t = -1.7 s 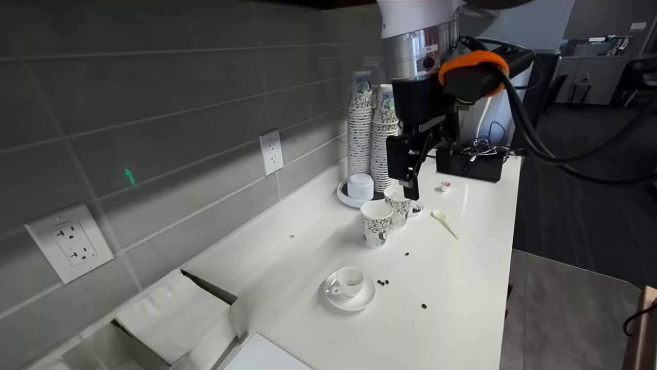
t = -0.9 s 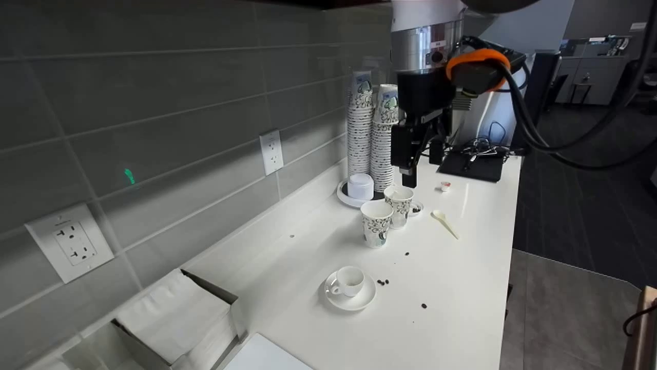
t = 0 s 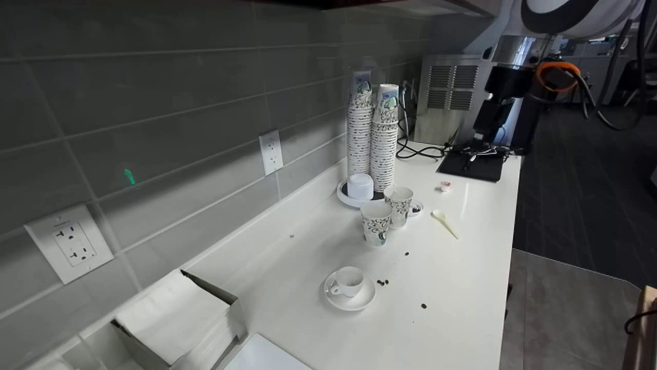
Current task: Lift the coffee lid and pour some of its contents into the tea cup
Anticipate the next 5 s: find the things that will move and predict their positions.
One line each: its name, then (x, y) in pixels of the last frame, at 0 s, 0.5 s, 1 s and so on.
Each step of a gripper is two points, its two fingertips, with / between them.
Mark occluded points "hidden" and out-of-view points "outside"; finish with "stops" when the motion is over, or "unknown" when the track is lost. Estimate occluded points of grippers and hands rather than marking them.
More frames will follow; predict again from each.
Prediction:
gripper: (488, 142)/(475, 149) (489, 141)/(475, 146) (489, 141)/(475, 146) (477, 141)/(458, 144) (468, 145)/(448, 148) (451, 166)/(433, 171) (449, 165)/(432, 170) (441, 179)/(424, 184) (431, 192)/(418, 196) (422, 200)/(417, 201) (416, 202)/(414, 203)

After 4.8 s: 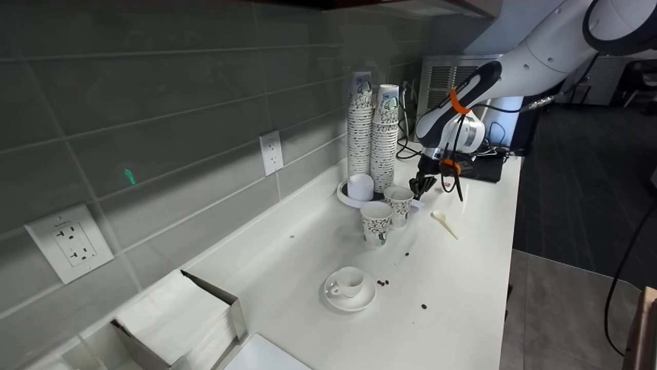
white plastic coffee lid: (412, 203) (410, 205) (408, 206) (406, 207) (406, 208) (406, 208) (406, 208) (406, 208) (408, 205) (413, 200) (428, 192)
dark coffee beans: hidden hidden hidden (410, 209) (410, 210) (410, 210) (410, 210) (410, 210) (411, 207) (415, 201) (429, 192)
gripper: (416, 202)/(416, 202) (417, 202)/(414, 203) (415, 201)/(411, 202) (413, 203)/(410, 204) (414, 203)/(411, 204) (415, 203)/(413, 204) (414, 203)/(413, 203) (413, 203)/(413, 203) (414, 201)/(413, 201) (419, 195)/(419, 195) (437, 187)/(437, 187)

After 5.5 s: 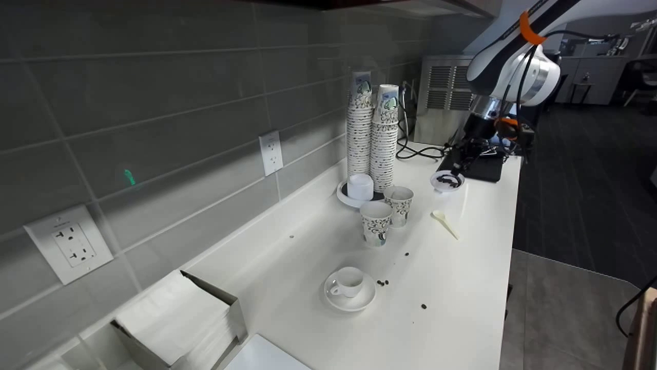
white plastic coffee lid: (448, 181) (426, 186) (400, 197) (378, 220) (368, 235) (366, 239) (363, 243) stops
dark coffee beans: (448, 181) (425, 187) (400, 200) (378, 223) (368, 239) (365, 243) (362, 247) (361, 249) stops
gripper: (456, 175)/(456, 175) (436, 175)/(436, 175) (404, 185)/(404, 185) (381, 205)/(381, 206) (363, 222)/(363, 222) (363, 222)/(363, 222) (363, 228)/(363, 228) stops

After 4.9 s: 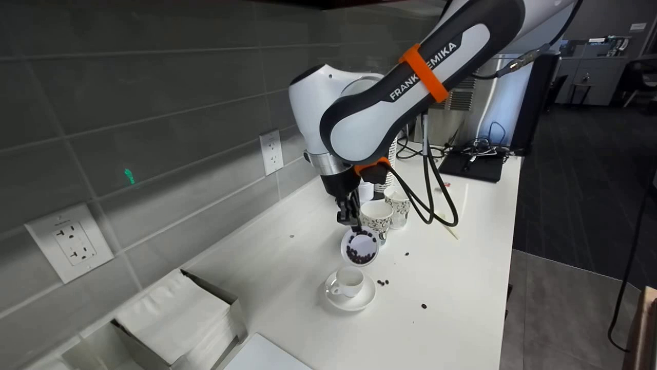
white plastic coffee lid: (360, 247) (367, 247) (373, 249) (374, 249) (373, 249) (373, 250) (372, 251) (374, 251) (376, 249) (379, 248) (381, 247)
dark coffee beans: (358, 254) (366, 255) (372, 258) (373, 258) (372, 258) (372, 259) (371, 260) (373, 260) (375, 259) (378, 257) (380, 255)
gripper: (358, 228)/(358, 229) (364, 227)/(364, 228) (368, 230)/(368, 230) (368, 229)/(368, 230) (367, 230)/(367, 230) (367, 231)/(367, 232) (366, 231)/(366, 232) (368, 231)/(368, 232) (369, 230)/(369, 231) (373, 229)/(373, 229) (376, 226)/(376, 227)

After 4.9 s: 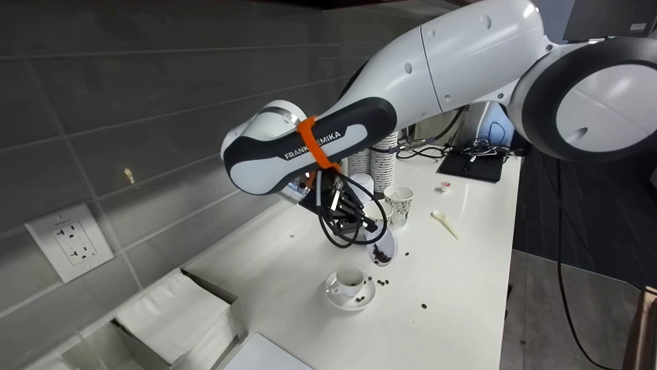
white plastic coffee lid: (381, 247) (381, 246) (378, 249) (380, 249) (374, 249) (367, 249) (352, 247) (324, 241) (307, 244) (301, 257) (300, 264)
dark coffee beans: (380, 255) (380, 254) (377, 258) (379, 258) (372, 258) (366, 259) (349, 256) (321, 250) (302, 251) (296, 263) (294, 268)
gripper: (376, 227)/(376, 227) (375, 226)/(375, 227) (373, 229)/(373, 230) (377, 230)/(377, 230) (383, 229)/(382, 229) (377, 228)/(376, 228) (348, 231)/(348, 232) (324, 221)/(324, 222) (308, 229)/(308, 230) (302, 242)/(302, 242) (306, 247)/(305, 253)

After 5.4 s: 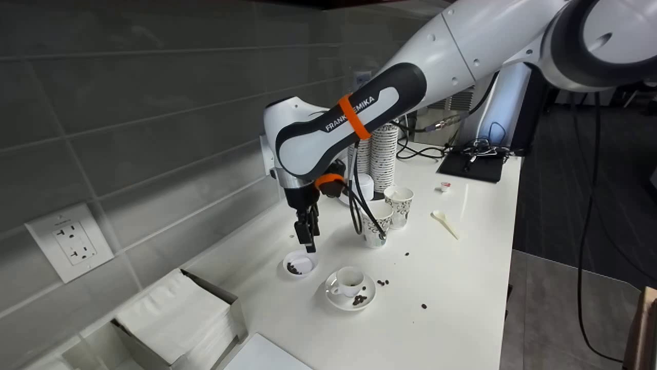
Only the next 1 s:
gripper: (317, 235)/(313, 250) (346, 218)/(329, 242) (390, 223)/(363, 249)

